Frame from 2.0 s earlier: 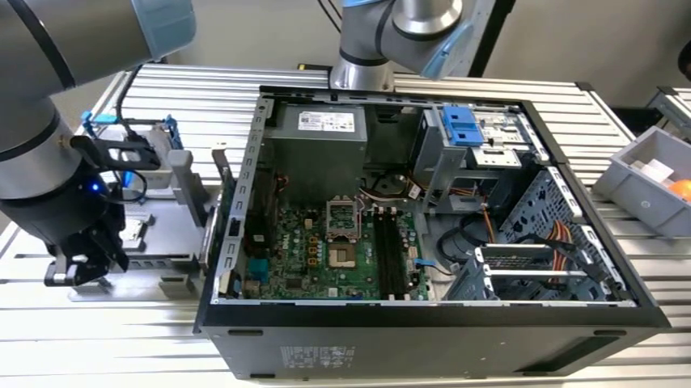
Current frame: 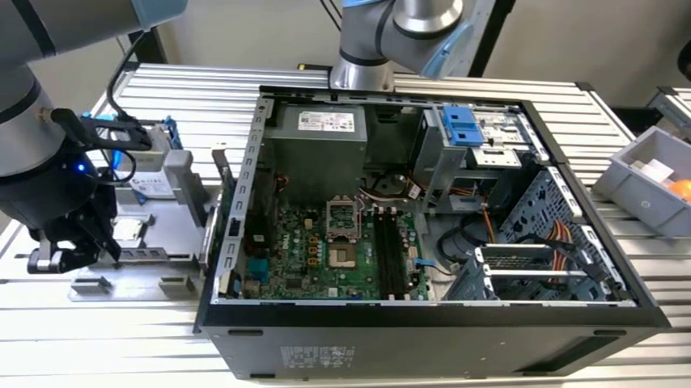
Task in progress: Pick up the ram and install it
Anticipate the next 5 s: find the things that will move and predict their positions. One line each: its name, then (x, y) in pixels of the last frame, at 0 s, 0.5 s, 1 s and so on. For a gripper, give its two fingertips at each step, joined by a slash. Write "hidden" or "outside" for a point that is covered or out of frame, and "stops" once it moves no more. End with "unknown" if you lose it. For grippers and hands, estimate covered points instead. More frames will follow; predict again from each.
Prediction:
RAM stick: (114, 254) (112, 252) (110, 250) (107, 247) (105, 244) (102, 242) (99, 238) (97, 235) (94, 231) (91, 227) (87, 224)
gripper: (109, 255)/(109, 255) (107, 253)/(107, 253) (105, 250)/(105, 250) (103, 247)/(103, 247) (101, 245)/(101, 245) (99, 242)/(99, 242) (96, 239)/(96, 239) (94, 236)/(94, 236) (91, 232)/(91, 232) (88, 228)/(88, 228) (84, 224)/(84, 224)

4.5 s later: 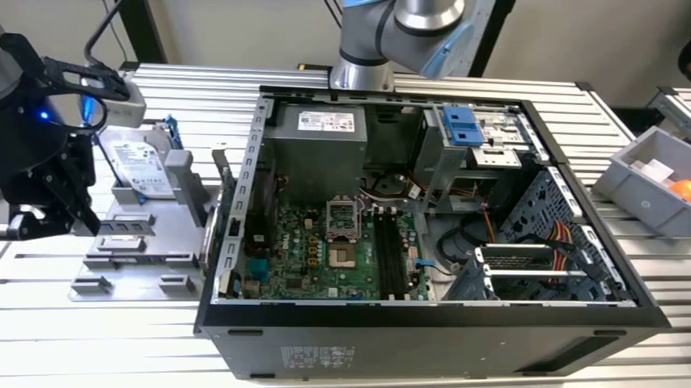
RAM stick: (91, 227) (87, 224) (84, 220) (81, 216) (78, 213) (75, 209) (71, 206) (68, 201) (64, 197) (61, 193) (59, 190)
gripper: (88, 228)/(88, 228) (84, 224)/(84, 224) (82, 220)/(82, 220) (79, 217)/(79, 217) (76, 214)/(76, 214) (73, 210)/(73, 210) (71, 206)/(71, 206) (67, 202)/(67, 202) (64, 197)/(64, 197) (60, 193)/(60, 193) (57, 189)/(57, 189)

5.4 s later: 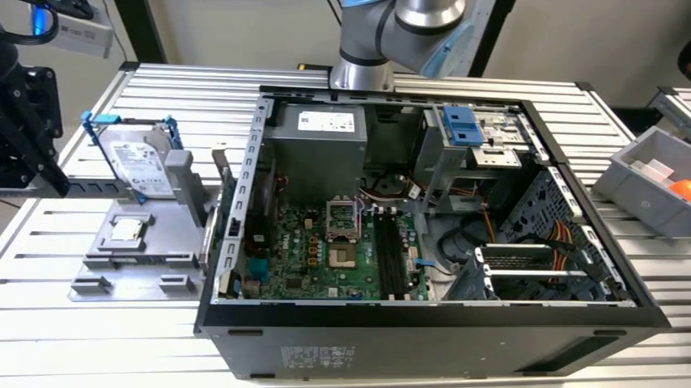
RAM stick: (58, 189) (59, 188) (62, 188) (67, 188) (72, 188) (78, 188) (83, 188) (89, 188) (95, 188) (104, 189) (112, 189)
gripper: (57, 189)/(57, 189) (57, 188)/(57, 188) (64, 188)/(64, 188) (74, 189)/(74, 189) (82, 189)/(82, 189) (85, 189)/(85, 189) (87, 189)/(87, 189) (93, 189)/(93, 189) (100, 189)/(100, 189) (109, 189)/(109, 189) (118, 189)/(118, 189)

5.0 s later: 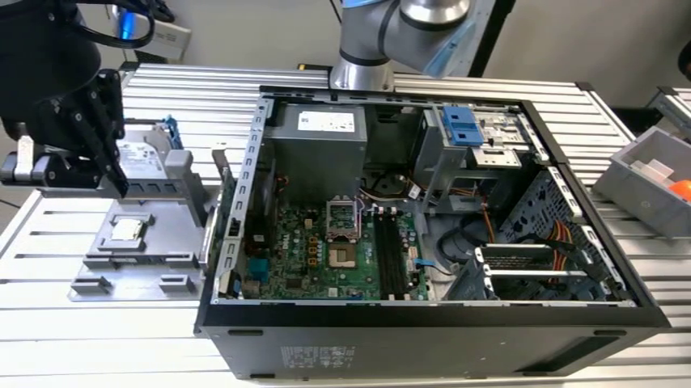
RAM stick: (112, 189) (121, 189) (129, 189) (136, 189) (144, 189) (151, 189) (158, 189) (164, 189) (171, 189) (177, 188) (182, 188)
gripper: (118, 189)/(118, 189) (127, 189)/(127, 189) (136, 189)/(136, 189) (144, 189)/(144, 189) (150, 190)/(150, 190) (158, 190)/(158, 190) (165, 190)/(165, 190) (172, 190)/(172, 190) (179, 190)/(179, 190) (185, 190)/(185, 190) (191, 189)/(191, 189)

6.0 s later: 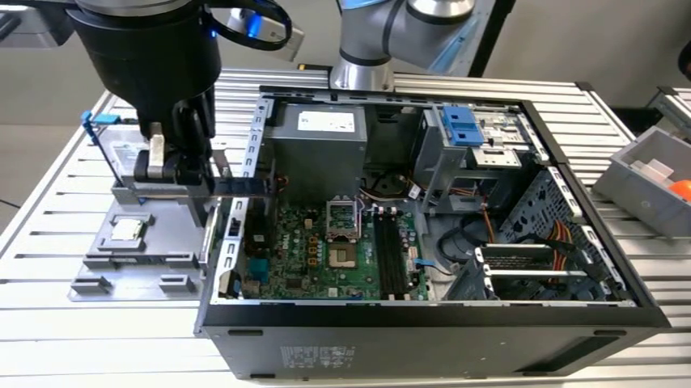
RAM stick: (192, 186) (202, 186) (210, 185) (218, 185) (226, 184) (234, 184) (242, 184) (251, 184) (259, 184) (268, 184) (277, 183)
gripper: (206, 188)/(206, 188) (213, 187)/(213, 187) (221, 186)/(221, 186) (229, 186)/(229, 186) (236, 186)/(236, 186) (244, 185)/(244, 185) (252, 185)/(252, 185) (259, 185)/(259, 185) (267, 185)/(267, 185) (277, 185)/(277, 185) (286, 185)/(286, 185)

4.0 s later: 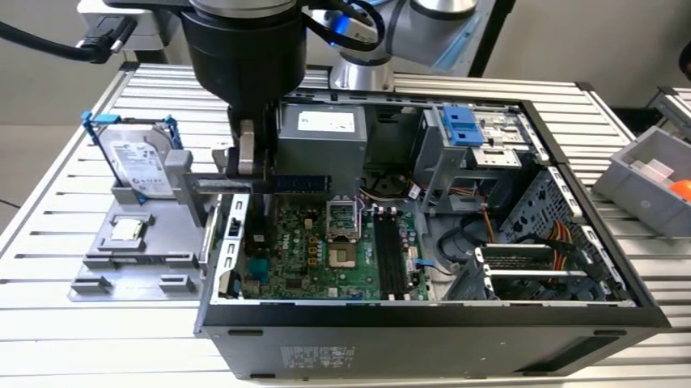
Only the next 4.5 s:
RAM stick: (259, 184) (268, 184) (277, 183) (286, 183) (295, 183) (304, 183) (313, 183) (321, 183) (329, 183) (337, 182)
gripper: (267, 185)/(267, 185) (277, 185)/(277, 185) (286, 185)/(286, 185) (294, 185)/(294, 185) (303, 185)/(303, 185) (311, 185)/(311, 185) (319, 185)/(319, 185) (327, 184)/(327, 184) (334, 184)/(334, 184) (341, 184)/(341, 184)

